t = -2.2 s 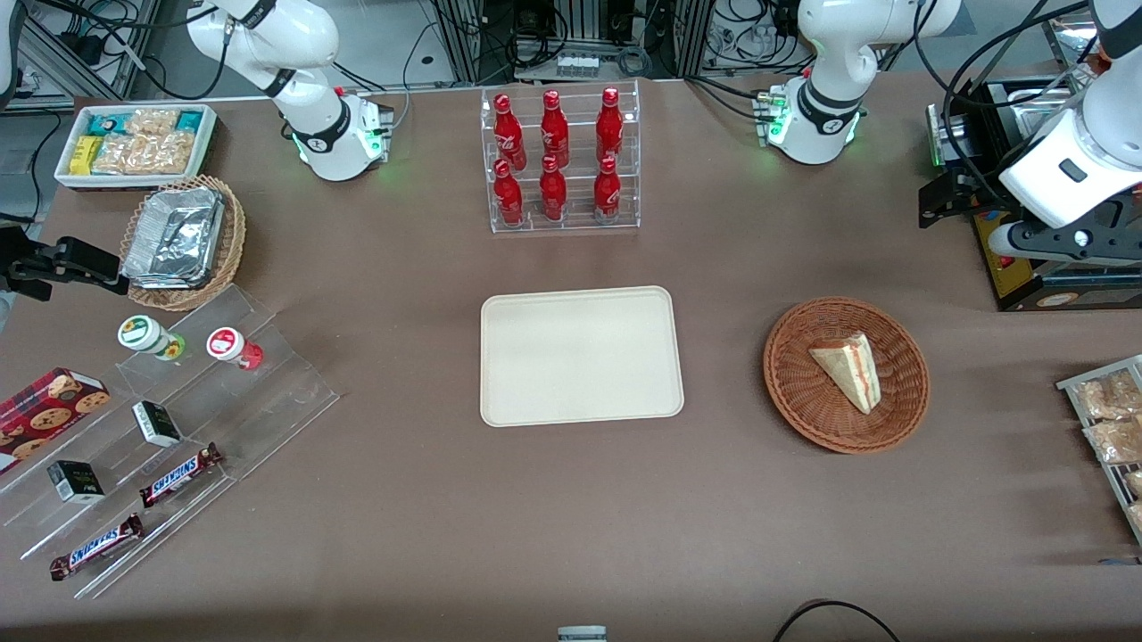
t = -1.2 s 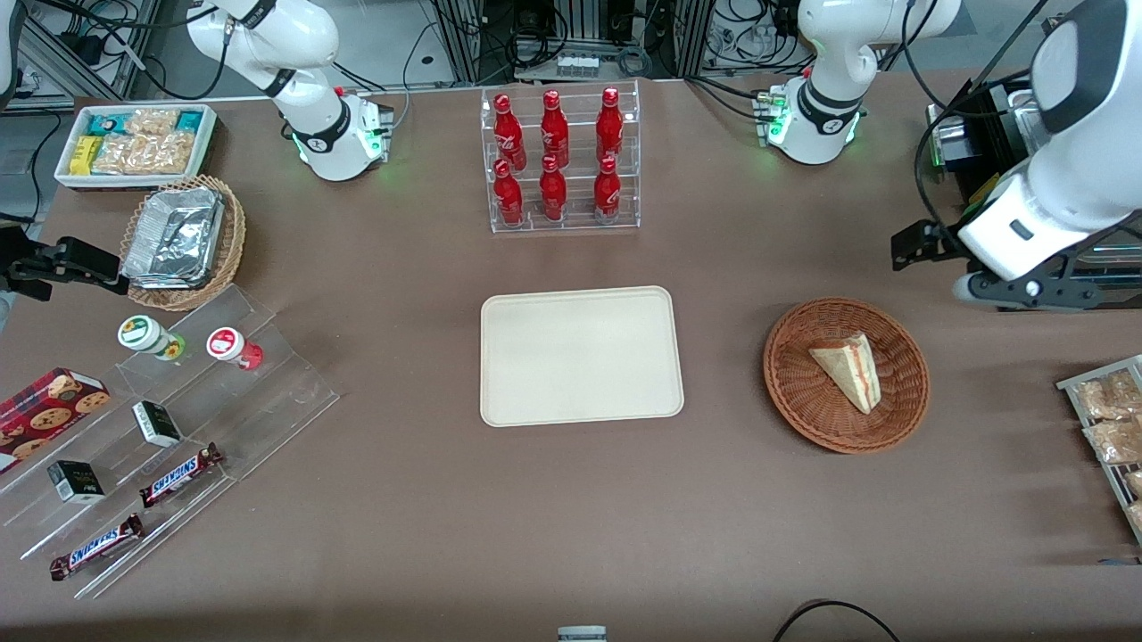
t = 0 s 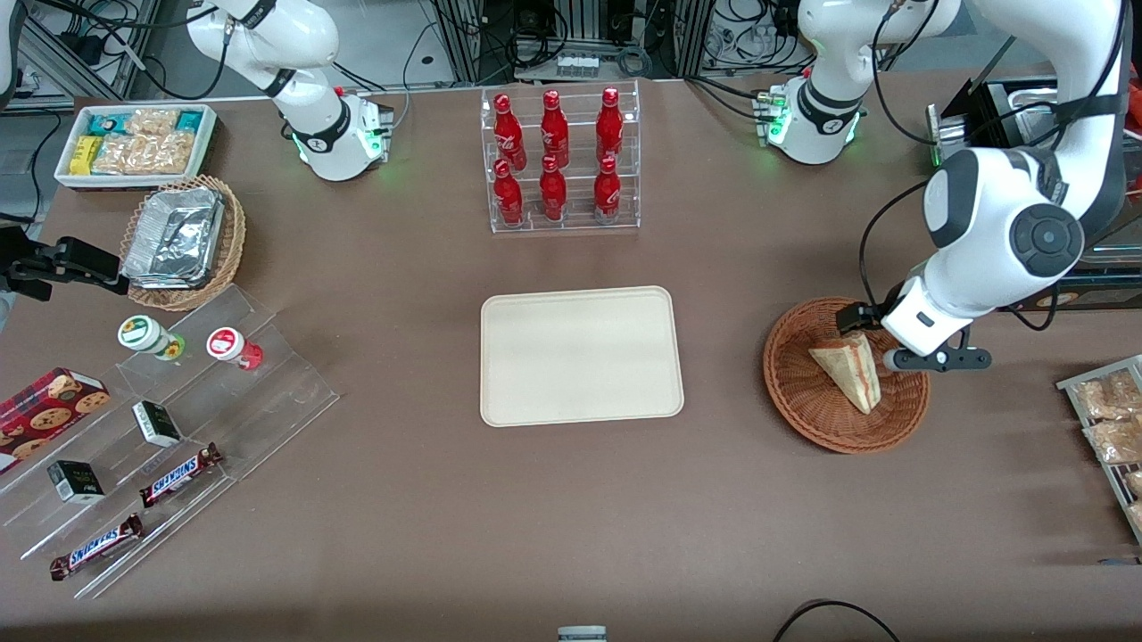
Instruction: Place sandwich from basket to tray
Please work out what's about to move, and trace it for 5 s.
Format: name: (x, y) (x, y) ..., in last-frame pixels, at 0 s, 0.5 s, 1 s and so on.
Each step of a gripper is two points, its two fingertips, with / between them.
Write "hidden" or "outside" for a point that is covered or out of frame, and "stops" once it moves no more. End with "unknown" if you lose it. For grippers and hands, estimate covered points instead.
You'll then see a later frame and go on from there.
triangular sandwich: (849, 369) (849, 369) (849, 369) (849, 369) (849, 369) (849, 369) (848, 367) (838, 362) (773, 351) (711, 351) (650, 351)
gripper: (845, 330)/(899, 329) (848, 347)/(895, 327) (846, 355)/(887, 330) (853, 358)/(892, 333) (845, 362)/(882, 337) (841, 361)/(869, 342) (846, 355)/(857, 347) (838, 345)/(844, 341) (774, 328)/(782, 326) (691, 321)/(699, 321) (624, 325)/(632, 325)

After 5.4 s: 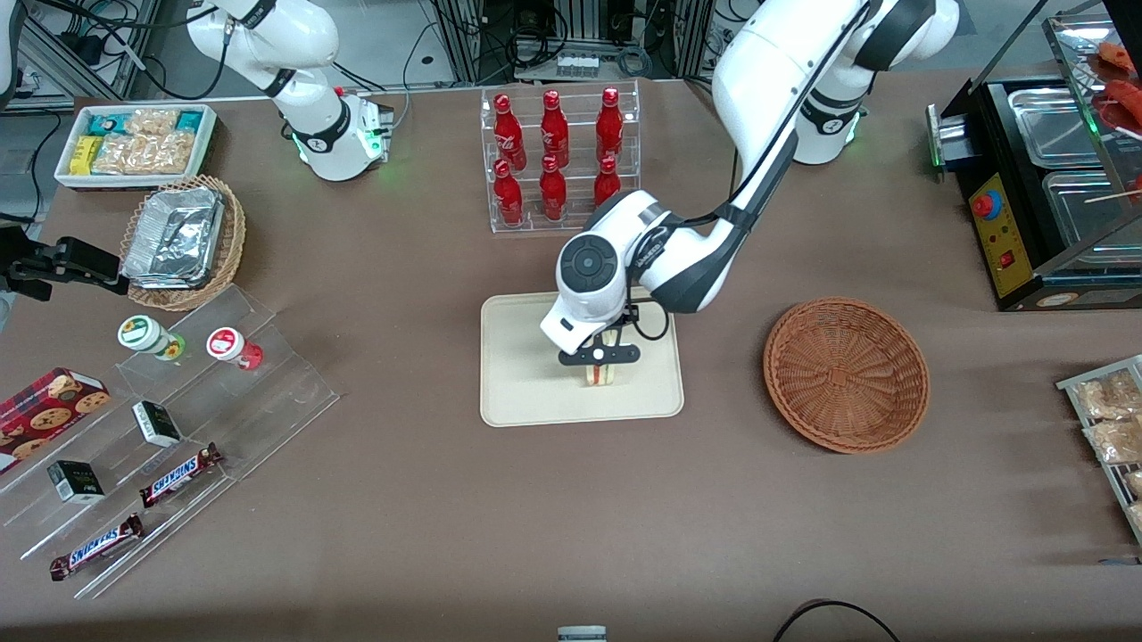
gripper: (597, 327)/(605, 327) (585, 331)/(593, 331) (582, 334)/(589, 333) (576, 334)/(592, 331) (557, 337)/(603, 329) (565, 328)/(618, 317) (621, 339)/(680, 339) (726, 338)/(789, 342) (785, 319)/(850, 319) (841, 292)/(906, 285) (867, 273)/(933, 267)

